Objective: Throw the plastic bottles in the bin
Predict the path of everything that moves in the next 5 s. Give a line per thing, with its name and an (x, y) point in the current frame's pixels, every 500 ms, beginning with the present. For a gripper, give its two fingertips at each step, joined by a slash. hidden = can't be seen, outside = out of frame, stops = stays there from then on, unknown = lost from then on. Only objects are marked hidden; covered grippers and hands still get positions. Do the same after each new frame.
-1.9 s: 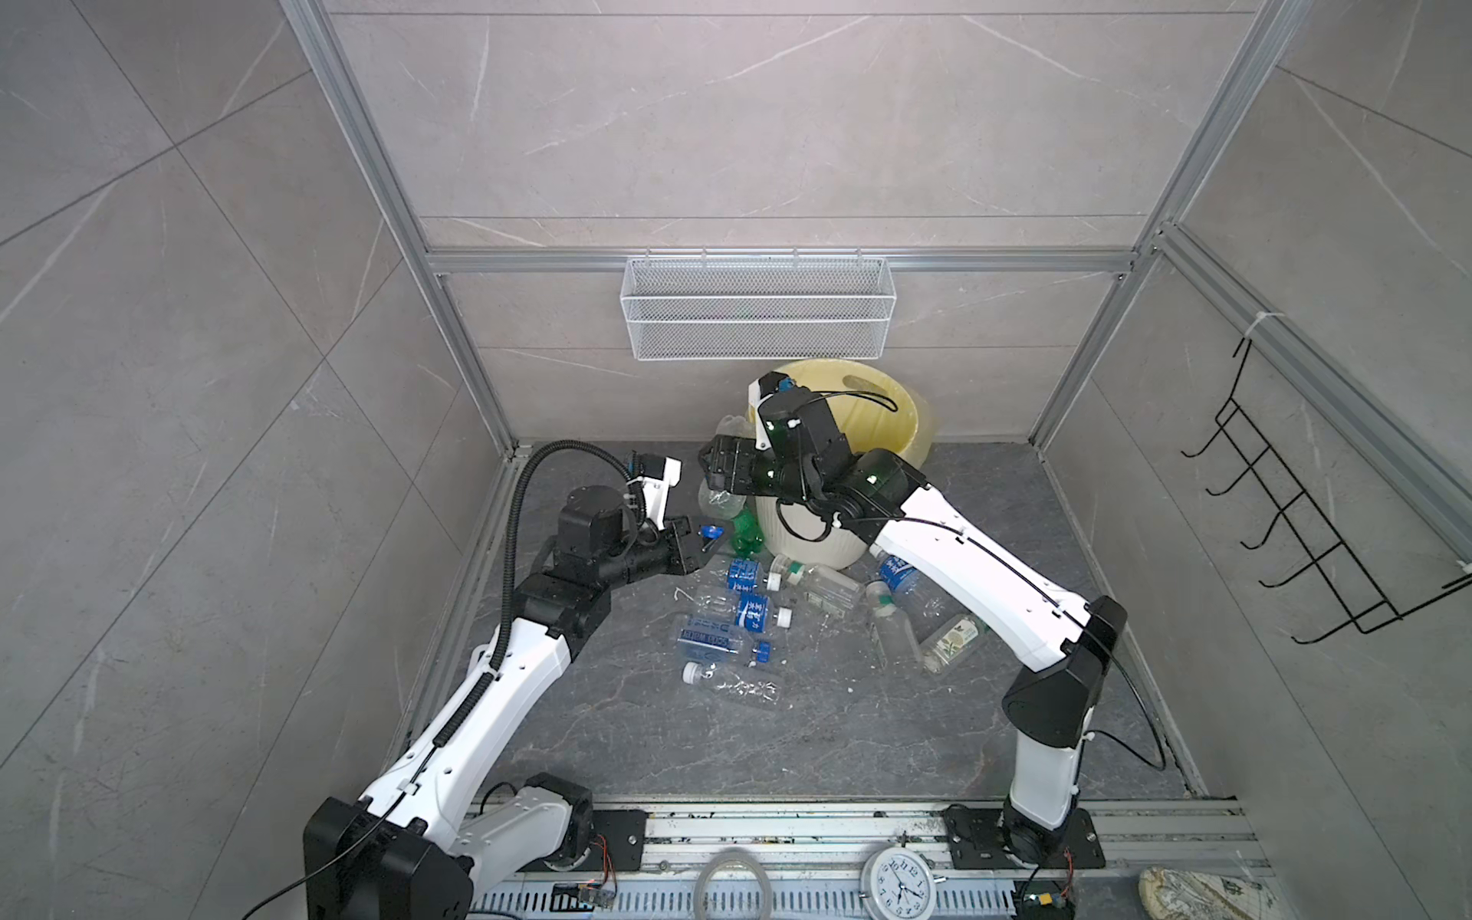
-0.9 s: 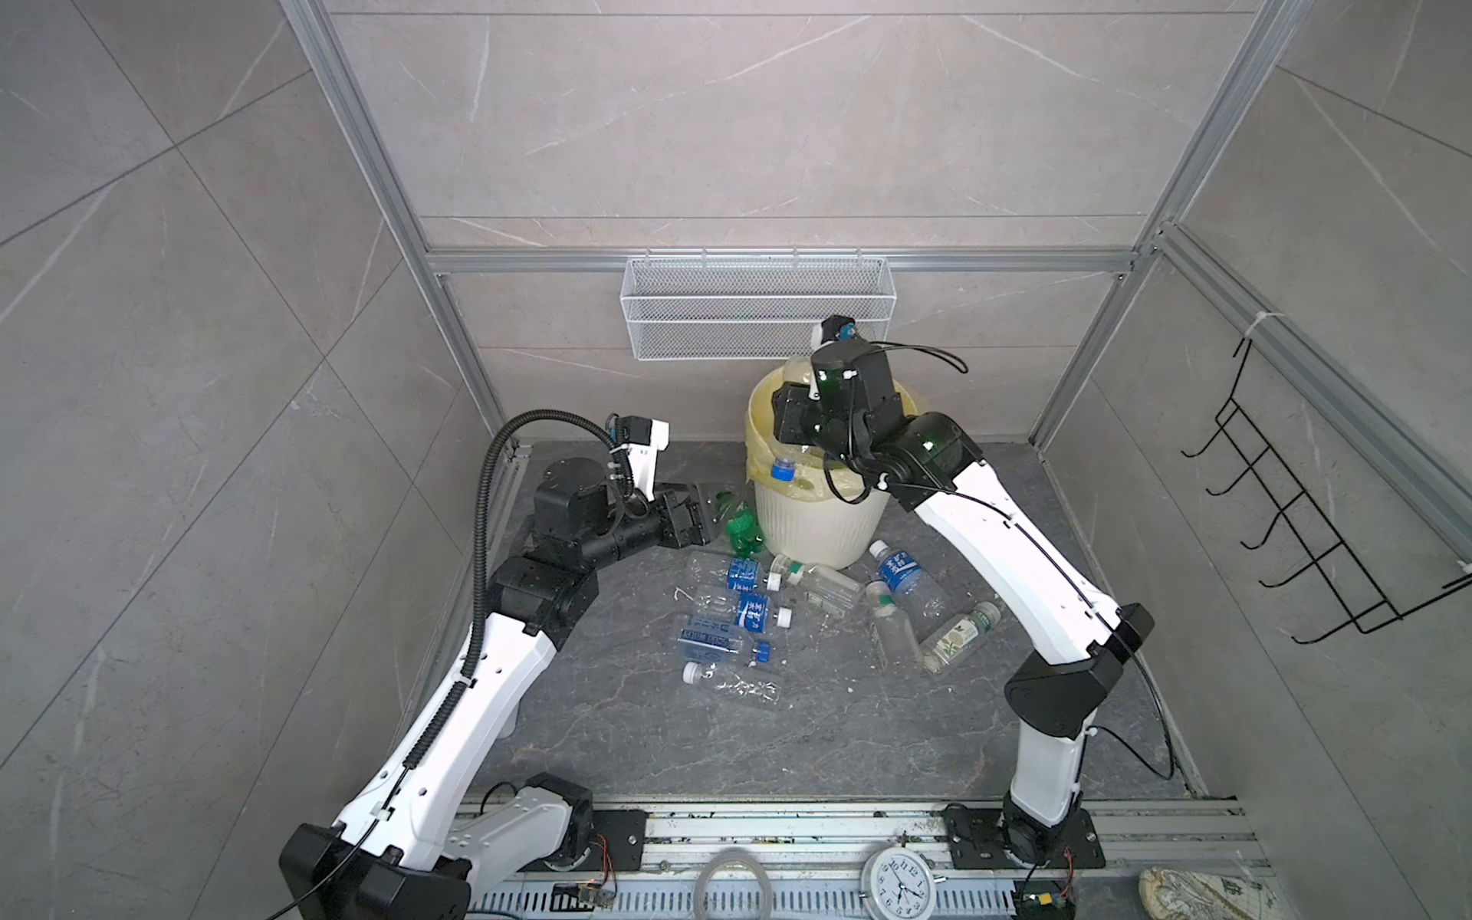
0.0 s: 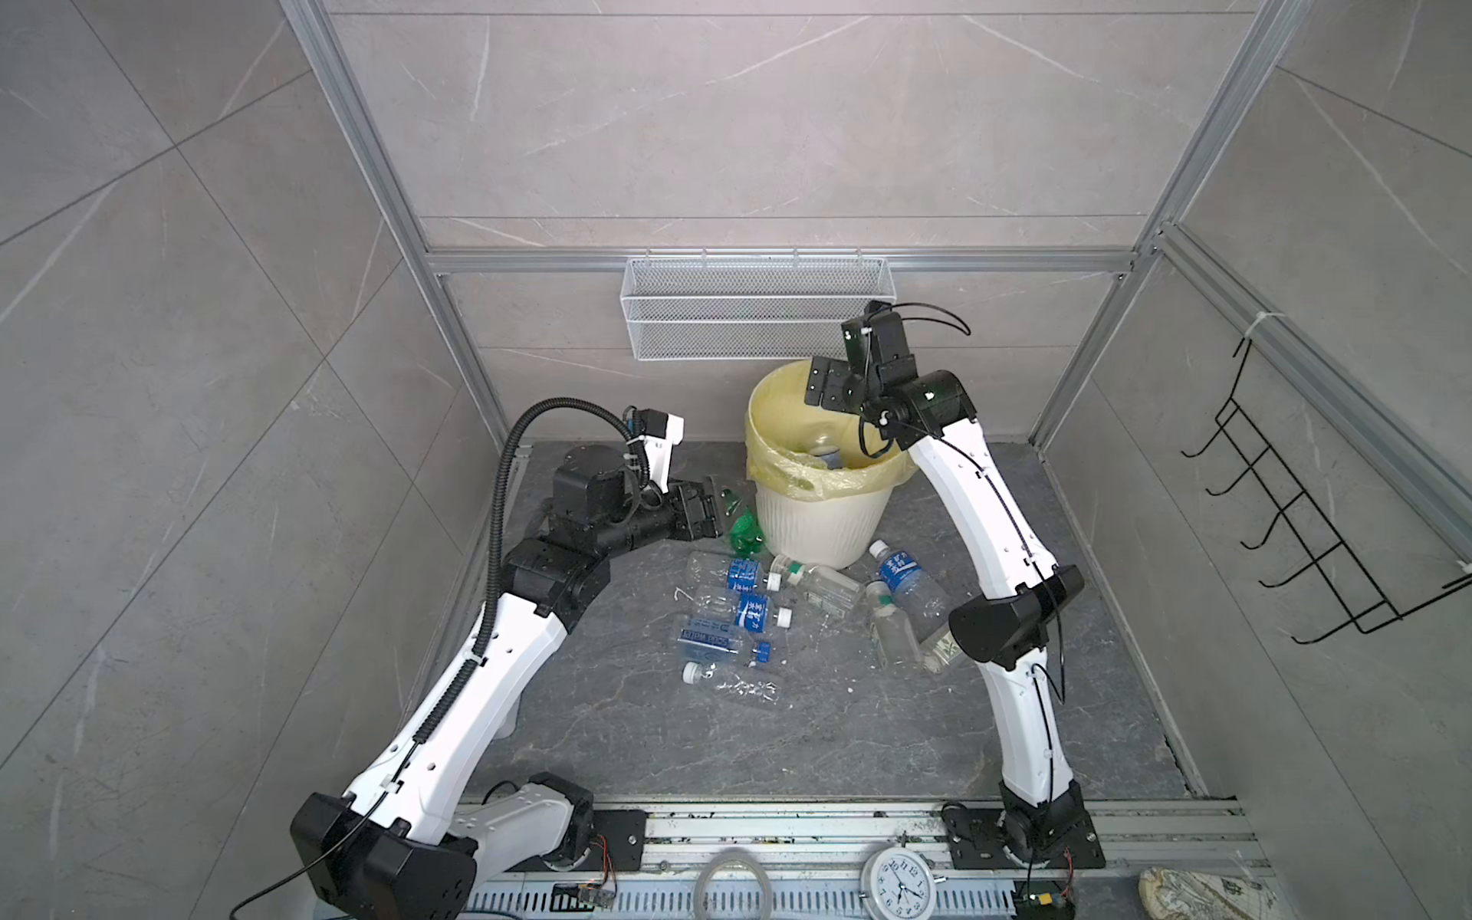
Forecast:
square bottle with pale picture label: (957, 637) (957, 637) (957, 637) (955, 637) (952, 637) (952, 641) (956, 635) (974, 594) (984, 503) (893, 437) (793, 456)
left gripper: (745, 511)/(741, 490) (765, 529)/(759, 510) (785, 547)/(777, 530) (794, 557)/(784, 540) (794, 559)/(784, 543) (794, 559)/(784, 543) (794, 559)/(784, 543) (794, 559)/(784, 543) (775, 536)/(766, 518) (713, 492)/(702, 470) (696, 472)/(690, 445)
right gripper: (807, 384)/(851, 393) (857, 472)/(894, 480) (907, 560)/(937, 566) (926, 612)/(956, 608) (926, 629)/(958, 619) (931, 634)/(961, 636) (938, 628)/(968, 639) (953, 591)/(983, 605) (957, 522)/(989, 532) (869, 477)/(903, 480) (779, 499)/(812, 493)

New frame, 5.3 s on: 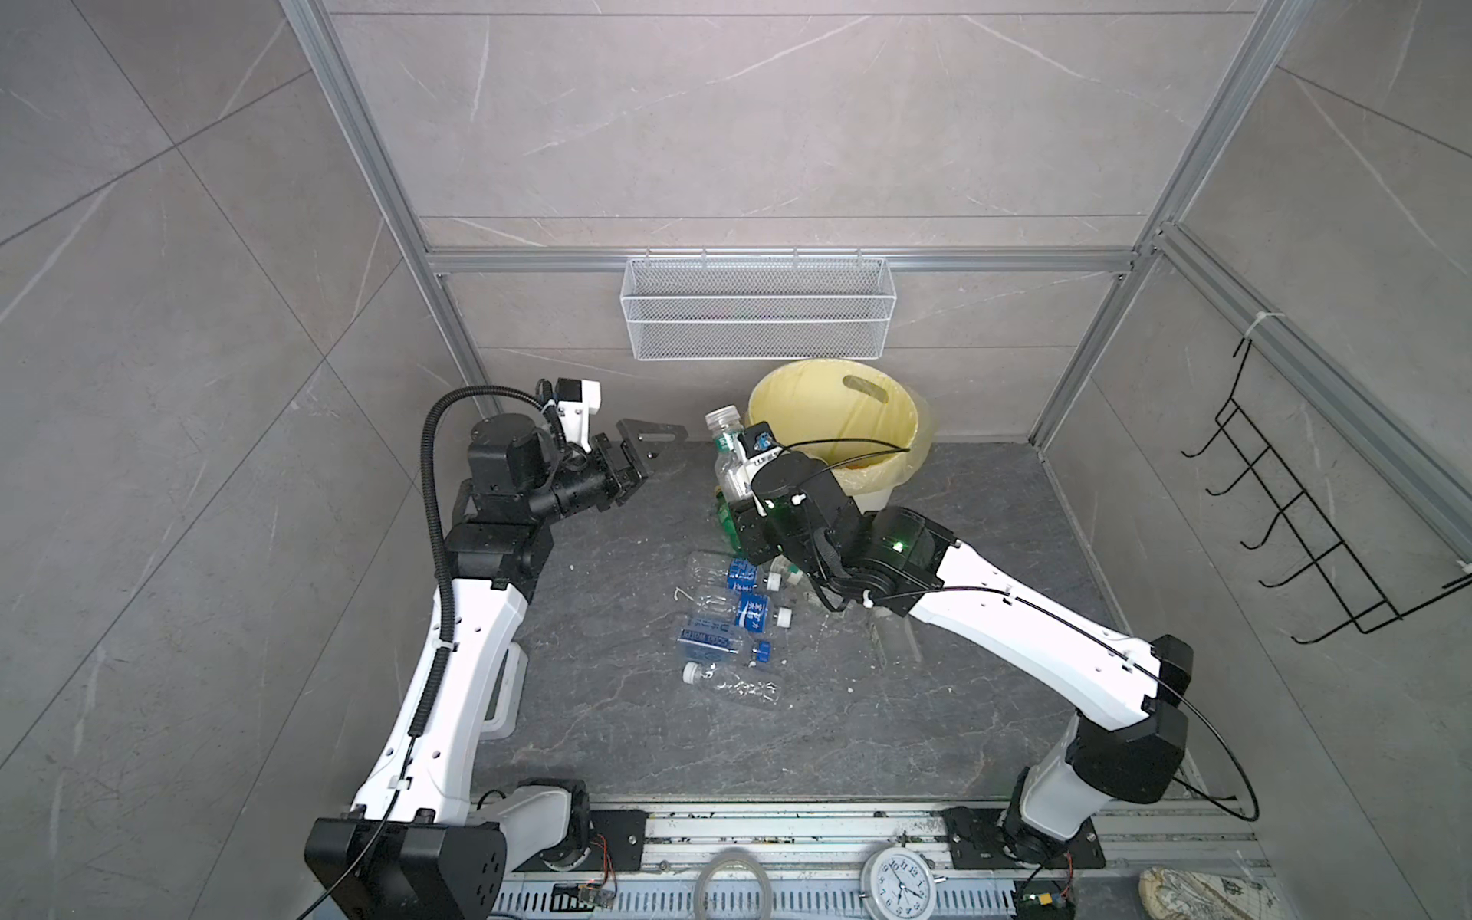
square bottle with pale picture label: (734, 467) (719, 479) (708, 489) (700, 495) (694, 493) (689, 490) (686, 465) (707, 405) (828, 370) (815, 453) (805, 460)
left gripper: (685, 460)/(683, 430) (700, 455)/(695, 430) (708, 456)/(702, 435) (704, 460)/(700, 441) (698, 457)/(693, 441) (689, 450)/(683, 433) (678, 419)/(673, 400) (696, 357)/(694, 338) (819, 324)/(828, 301) (798, 372)/(803, 349) (715, 407)/(719, 384)
right gripper: (725, 513)/(757, 501) (714, 524)/(746, 511) (704, 532)/(736, 518) (694, 537)/(728, 523) (688, 542)/(728, 527) (688, 548)/(731, 532) (730, 526)/(771, 518) (805, 478)/(846, 483) (851, 478)/(892, 485) (841, 485)/(883, 492) (828, 500)/(870, 505)

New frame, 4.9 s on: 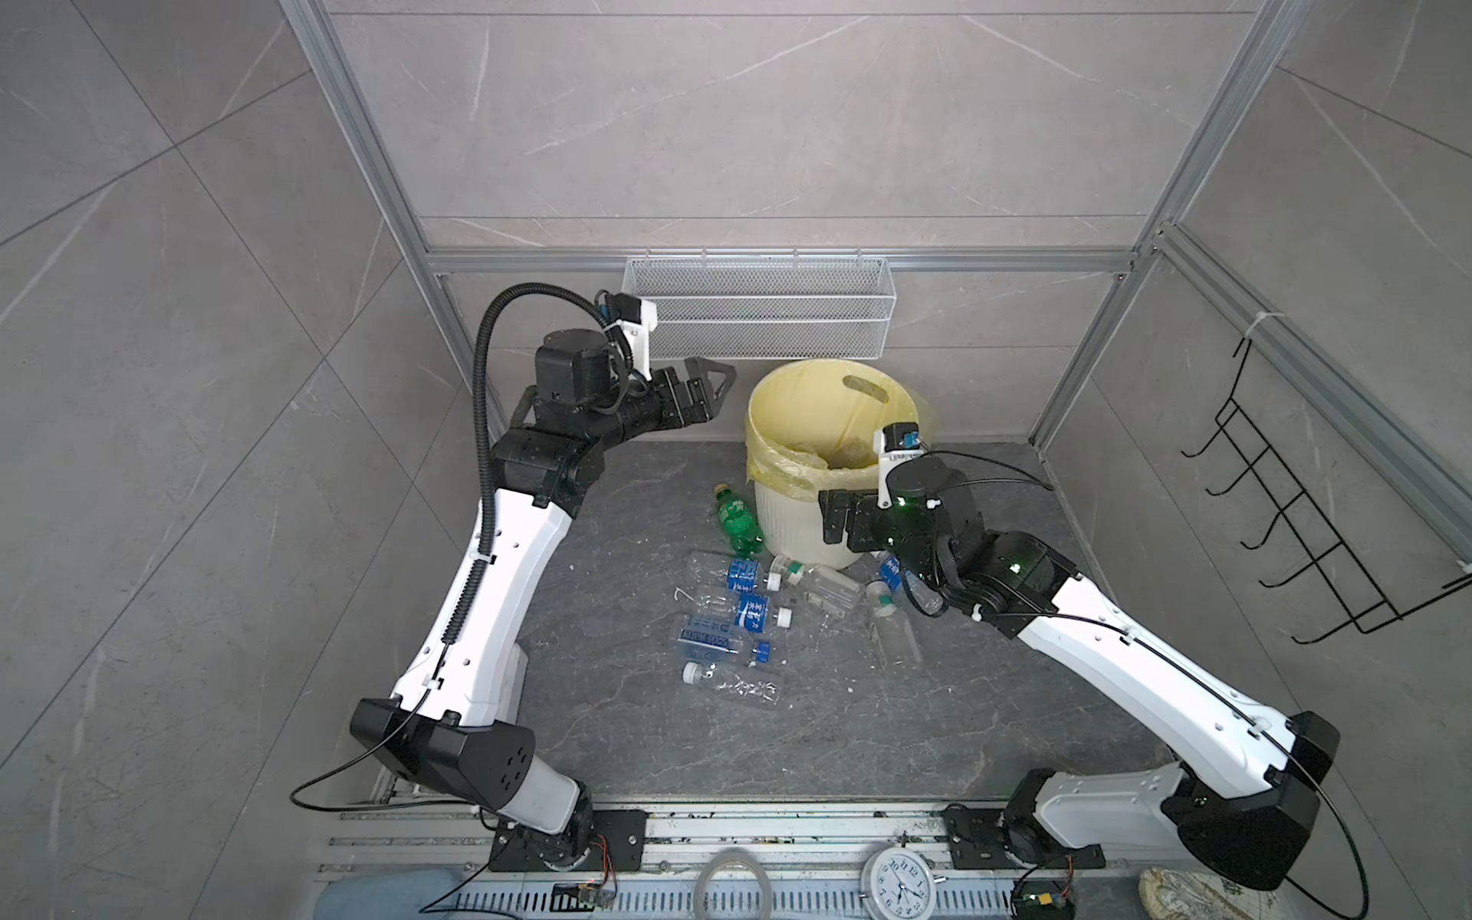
clear bottle with green neck band: (895, 632) (895, 632) (895, 632) (895, 632) (894, 632) (892, 630) (890, 628) (887, 623) (880, 605) (842, 590) (790, 582)
blue-label bottle with white cap: (909, 582) (909, 582) (909, 582) (909, 582) (909, 581) (916, 576) (923, 570) (931, 564) (947, 548) (960, 535) (966, 529)
left gripper: (727, 389)/(734, 366) (681, 458)/(678, 435) (670, 476)/(663, 455) (662, 492)/(649, 474) (656, 506)/(637, 490) (656, 504)/(637, 490) (657, 503)/(637, 490) (658, 501)/(637, 490) (658, 502)/(637, 490) (663, 505)/(642, 493) (677, 513)/(659, 497)
right gripper: (821, 492)/(862, 497) (849, 522)/(890, 527) (863, 561)/(902, 564) (870, 598)/(908, 598) (876, 631)/(913, 628) (873, 633)/(910, 631) (870, 635)/(908, 633) (867, 636)/(906, 634) (866, 627)/(899, 624) (833, 623)/(867, 614) (788, 619)/(820, 607)

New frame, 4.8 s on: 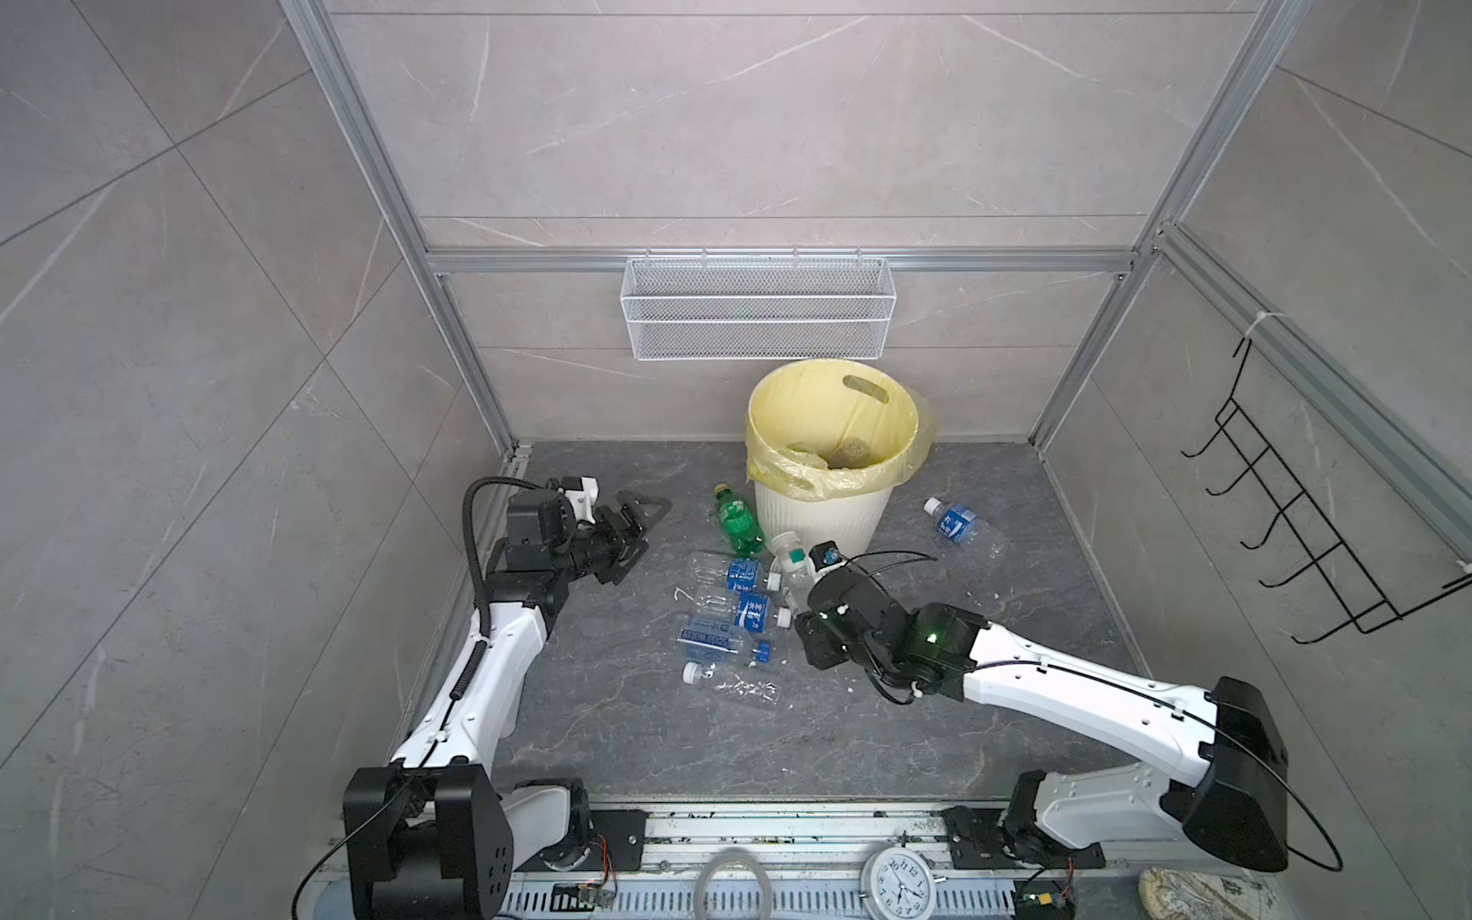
clear bottle with green neck band: (800, 584) (768, 578) (740, 577) (734, 577) (721, 561) (707, 527) (692, 472) (697, 392) (773, 369) (812, 448) (810, 444)
left gripper: (669, 508)/(649, 495) (693, 521)/(681, 503) (723, 537)/(711, 517) (722, 538)/(711, 520) (707, 521)/(698, 504) (687, 483)/(684, 463) (666, 426)/(670, 406) (669, 346)/(674, 323) (757, 319)/(763, 294) (815, 377)/(820, 351) (782, 400)/(794, 368)
right gripper: (798, 621)/(830, 609) (768, 615)/(798, 601) (740, 616)/(770, 600) (730, 616)/(764, 598) (729, 613)/(770, 595) (750, 599)/(791, 588) (780, 577)/(821, 577) (818, 551)/(857, 561) (864, 528)/(901, 541) (885, 529)/(922, 540) (909, 504)/(941, 515)

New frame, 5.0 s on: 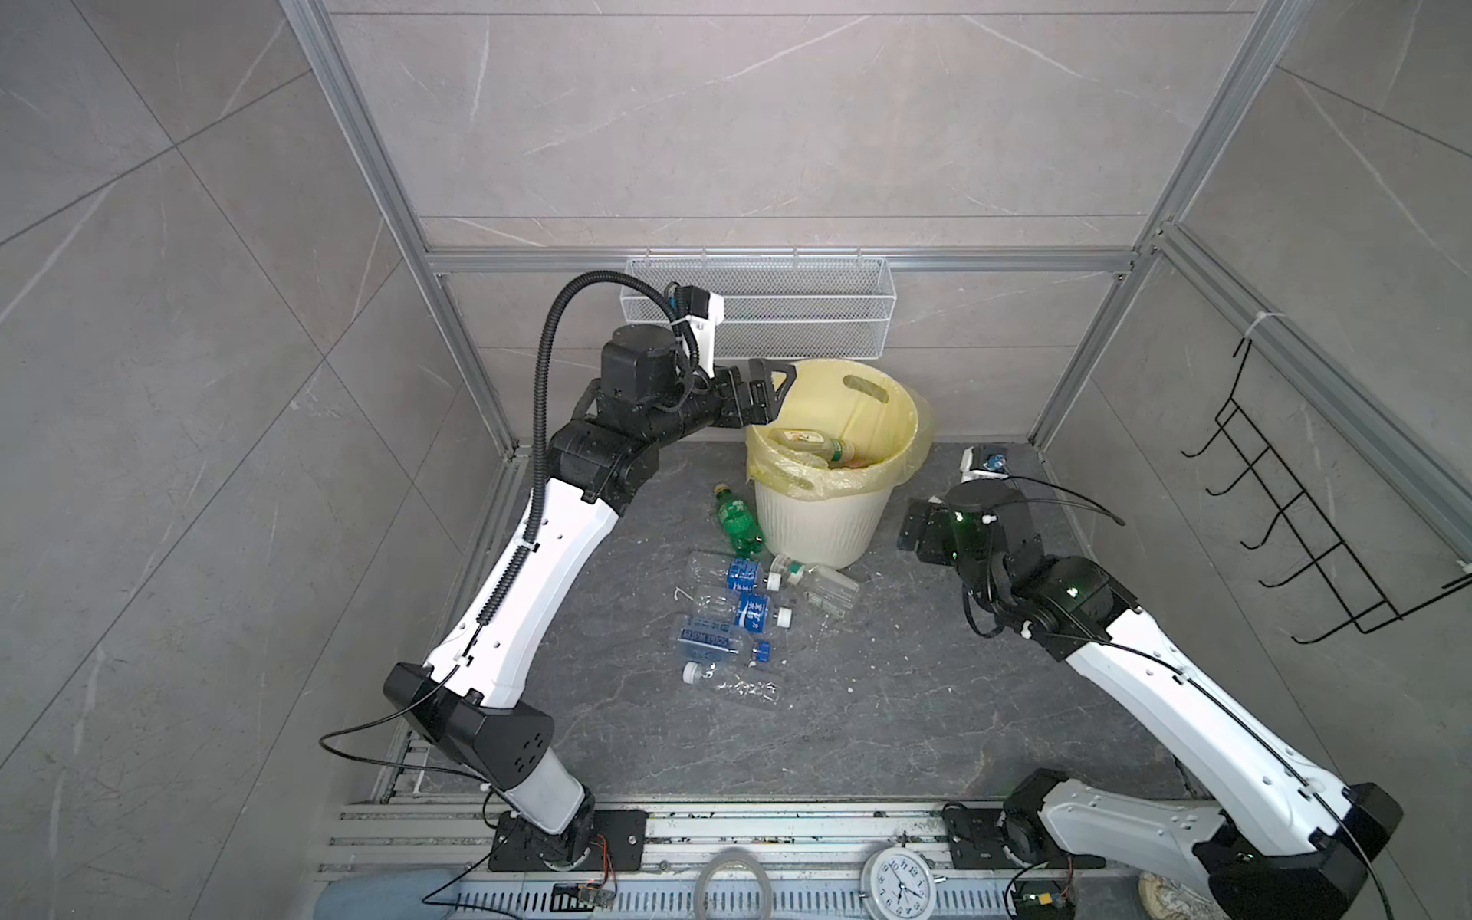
blue-label bottle with white cap: (968, 529) (968, 529) (968, 529) (963, 531) (947, 544) (935, 560) stops
left gripper: (782, 400)/(794, 368) (731, 476)/(721, 452) (712, 514)/(693, 494) stops
right gripper: (909, 504)/(941, 515) (941, 500)/(969, 520) (963, 489)/(985, 517) (957, 489)/(985, 516) (944, 503)/(975, 530) (929, 511)/(961, 538) (916, 524)/(950, 548) (907, 536)/(940, 559) (895, 560)/(933, 576) (894, 575)/(931, 581) (898, 577)/(931, 582)

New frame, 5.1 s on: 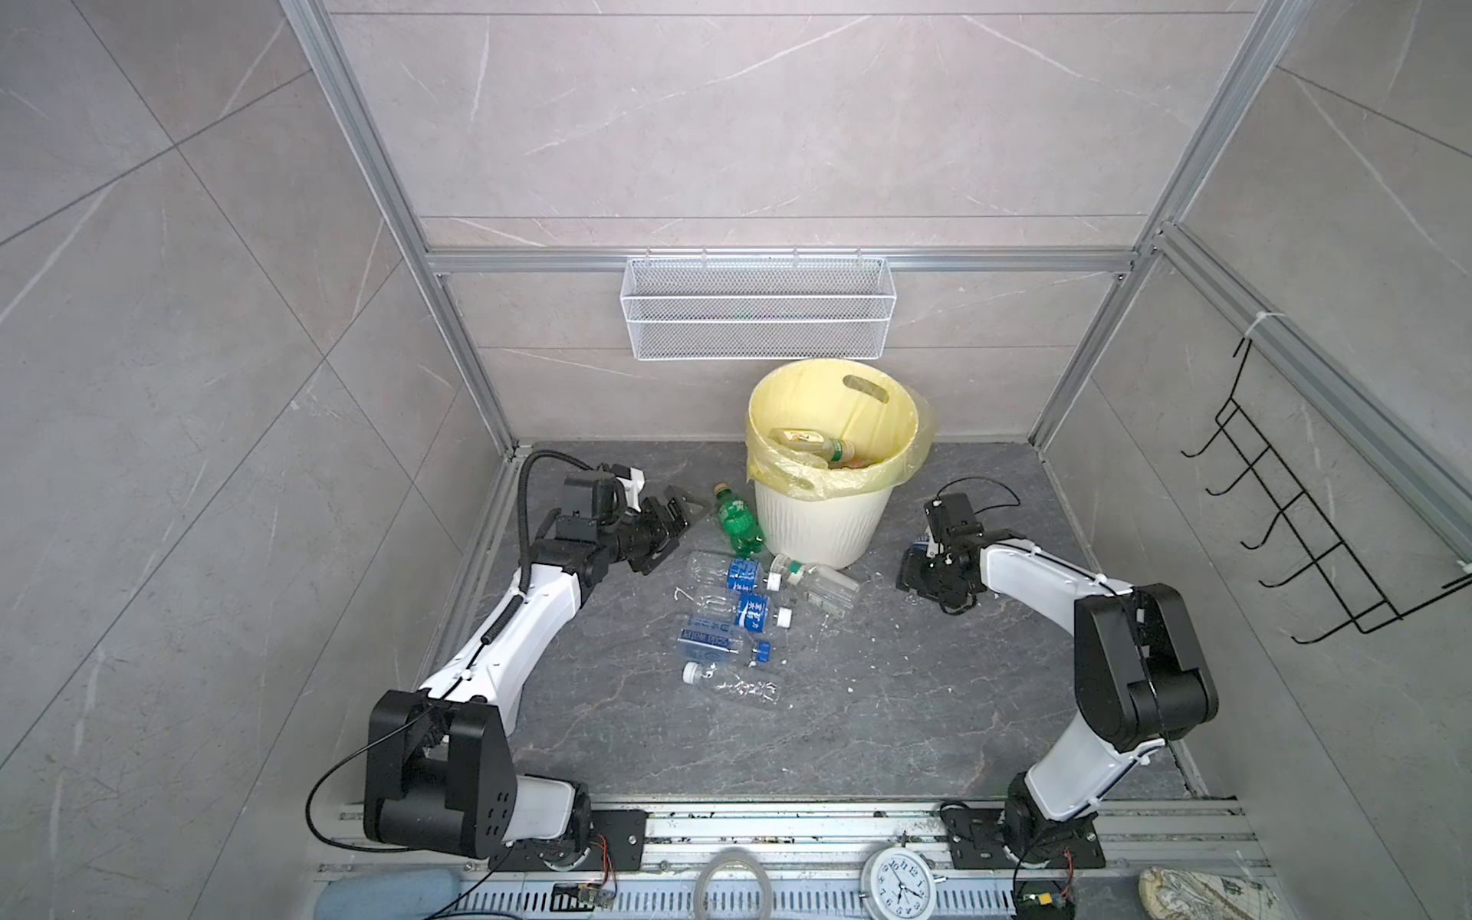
blue-label bottle with white cap: (927, 566) (922, 566) (920, 560) (901, 529) (816, 509) (731, 532) (691, 533) (682, 534) (676, 534) (671, 526) (664, 510)
left gripper: (706, 506)/(683, 488) (707, 506)/(684, 488) (713, 509)/(691, 490) (727, 514)/(713, 494) (717, 493)/(703, 474) (701, 501)/(690, 480) (691, 492)/(682, 470) (680, 492)/(671, 475) (669, 492)/(659, 475) (660, 487)/(651, 469) (648, 467)/(642, 448)
right gripper: (899, 577)/(931, 582) (897, 578)/(929, 583) (895, 579)/(930, 583) (882, 563)/(917, 563) (806, 557)/(840, 549) (727, 577)/(759, 565) (691, 577)/(723, 563) (683, 578)/(716, 564) (677, 586)/(712, 570) (670, 593)/(710, 573) (687, 576)/(728, 561)

